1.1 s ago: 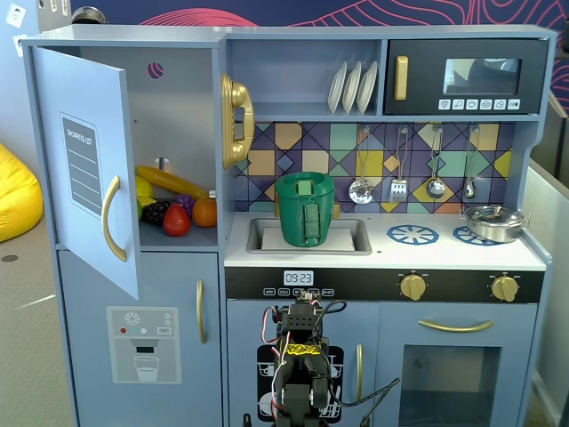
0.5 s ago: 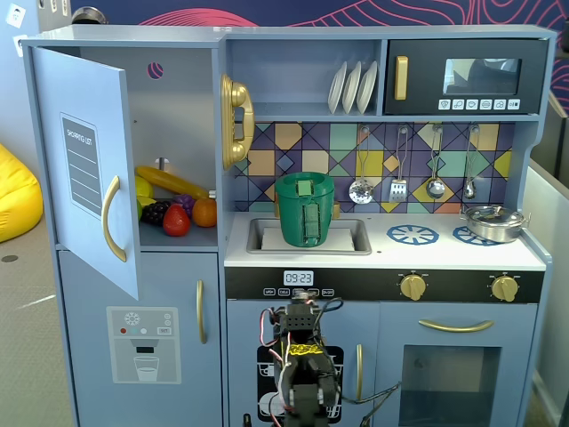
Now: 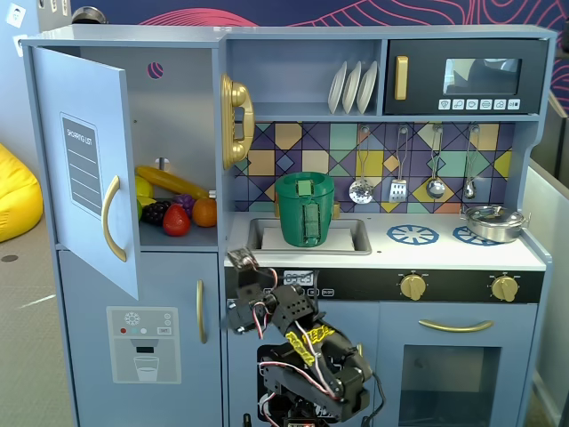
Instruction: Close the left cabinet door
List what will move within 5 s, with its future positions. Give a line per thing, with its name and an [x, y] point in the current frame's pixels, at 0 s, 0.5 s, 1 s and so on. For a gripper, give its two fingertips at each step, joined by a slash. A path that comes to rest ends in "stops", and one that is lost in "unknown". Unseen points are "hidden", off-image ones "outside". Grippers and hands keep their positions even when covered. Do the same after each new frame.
blue cabinet door with shopping list: [87, 165] [87, 165] [87, 165] [87, 165] [91, 164] [119, 155] [127, 149] stops
gripper: [236, 332]/[236, 332] [192, 272]/[192, 273] [150, 247]/[150, 248] [100, 251]/[100, 251] [102, 243]/[102, 243] [141, 220]/[141, 220] [190, 206]/[190, 206] [197, 214]/[197, 214] [226, 249]/[226, 249] [289, 318]/[289, 318] [307, 369]/[307, 369]

